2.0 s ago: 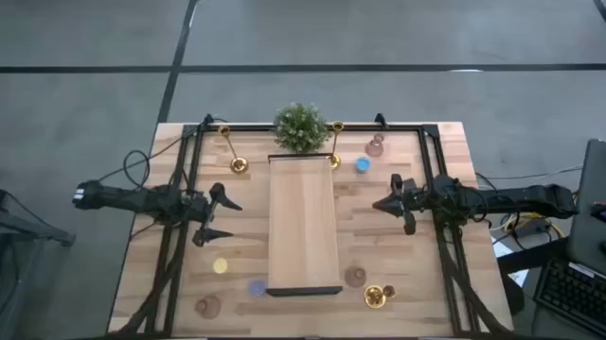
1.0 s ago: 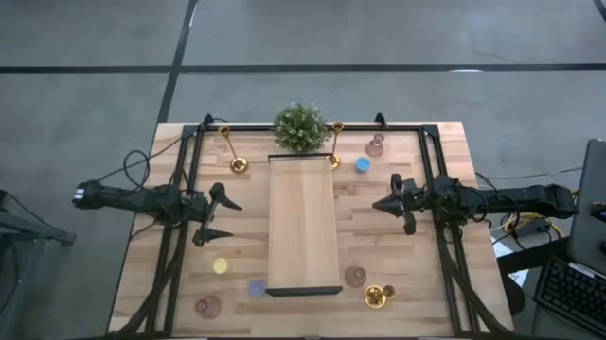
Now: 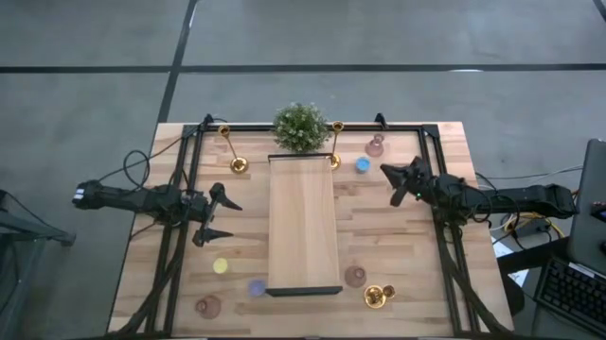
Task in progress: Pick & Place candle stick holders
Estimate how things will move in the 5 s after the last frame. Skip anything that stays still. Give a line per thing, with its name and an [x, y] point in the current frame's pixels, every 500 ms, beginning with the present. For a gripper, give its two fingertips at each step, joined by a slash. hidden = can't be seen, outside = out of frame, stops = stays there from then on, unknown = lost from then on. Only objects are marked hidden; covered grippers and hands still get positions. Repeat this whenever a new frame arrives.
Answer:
tall gold candlestick holder: [334, 147] [334, 147] [334, 147] [334, 147] [334, 147] [334, 147] [334, 147] [336, 144] [346, 135] [353, 133] [340, 145]
robot's right gripper: [380, 165]/[380, 165] [386, 154]/[386, 154] [361, 143]/[361, 143] [345, 139]/[345, 139] [339, 141]/[339, 141] [334, 141]/[339, 136] [330, 138]/[335, 134] [333, 135]/[333, 134] [347, 123]/[348, 123] [357, 115]/[357, 115] [336, 142]/[336, 141]

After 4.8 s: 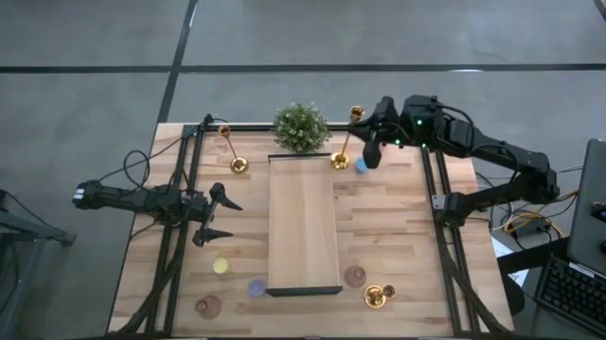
tall gold candlestick holder: [347, 140] [329, 152] [323, 153] [321, 154] [321, 154] [320, 155] [312, 154] [305, 154] stops
robot's right gripper: [345, 130]/[345, 129] [324, 146]/[324, 146] [318, 145]/[318, 144] [317, 146]/[317, 145] [316, 148]/[317, 144] [314, 145]/[315, 144] [308, 142]/[308, 141] [300, 144]/[300, 143] [300, 143]/[301, 142] [299, 146]/[302, 140] [306, 160]/[310, 150]

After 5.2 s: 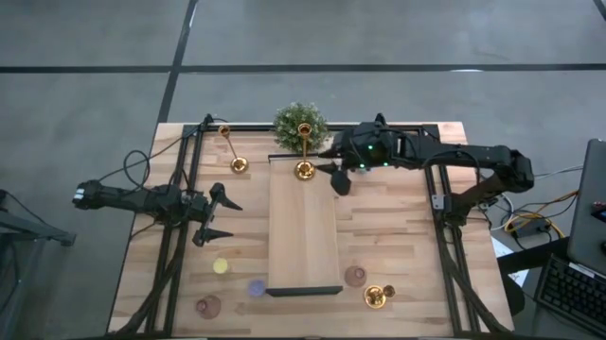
short gold candlestick holder: [379, 296] [379, 296] [379, 296] [379, 296] [379, 296] [379, 290] [381, 253] [376, 201] [353, 164] [335, 156] [327, 157]
pink glass vase: [355, 276] [355, 276] [355, 276] [355, 276] [355, 276] [354, 274] [349, 265] [346, 258] stops
robot's right gripper: [316, 168]/[318, 158] [374, 221]/[373, 212] [411, 268]/[408, 259] [398, 291]/[395, 283] [380, 301]/[379, 295] [375, 294]/[375, 293] [374, 262]/[374, 261] [374, 195]/[374, 194] [348, 156]/[348, 155] [327, 152]/[328, 151] [319, 153]/[319, 153]

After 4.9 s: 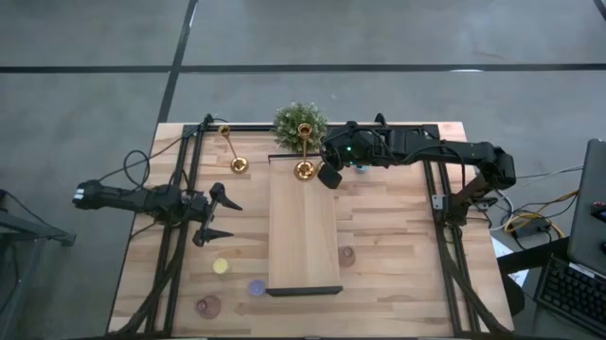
robot's left gripper: [242, 211]/[233, 235] [242, 211]/[233, 235] [242, 211]/[233, 235] [242, 211]/[233, 235] [242, 211]/[233, 235] [242, 211]/[233, 235] [242, 205]/[236, 228] [240, 196]/[233, 217] [201, 168]/[181, 189] [186, 162]/[163, 182] [190, 158]/[168, 177]
robot's right gripper: [320, 154]/[320, 153] [319, 152]/[319, 152] [320, 153]/[320, 152] [317, 153]/[317, 153] [315, 153]/[316, 153] [314, 155]/[317, 151] [329, 168]/[332, 161] [347, 198]/[347, 198] [368, 184]/[368, 184] [382, 186]/[382, 186] [382, 189]/[382, 189]

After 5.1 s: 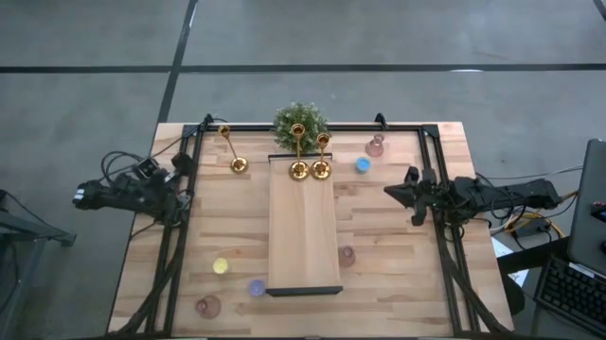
robot's left gripper: [195, 159]/[175, 177] [198, 161]/[176, 177] [194, 155]/[171, 170] [207, 152]/[189, 159] [206, 149]/[222, 156] [207, 152]/[228, 159] [209, 147]/[231, 150] [218, 138]/[238, 142] [226, 138]/[237, 140] [236, 135]/[237, 135] [240, 129]/[240, 130]

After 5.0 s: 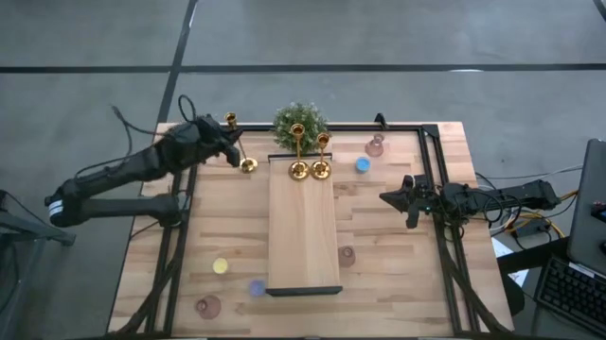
medium gold candlestick holder: [241, 145] [255, 151] [268, 153] [275, 154] stops
robot's left gripper: [240, 129]/[240, 130] [252, 134]/[253, 135] [271, 138]/[272, 139] [277, 140]/[278, 142] [280, 142]/[281, 145] [274, 144]/[278, 152] [253, 155]/[259, 167] [241, 170]/[247, 180] [234, 180]/[235, 182] [228, 177]/[228, 177] [222, 180]/[222, 180]
robot's right gripper: [379, 196]/[379, 196] [379, 196]/[379, 196] [379, 196]/[379, 196] [379, 196]/[379, 196] [379, 196]/[379, 196] [379, 196]/[379, 196] [379, 196]/[379, 196] [383, 188]/[383, 188] [385, 184]/[385, 184] [382, 184]/[382, 184] [375, 187]/[375, 187]

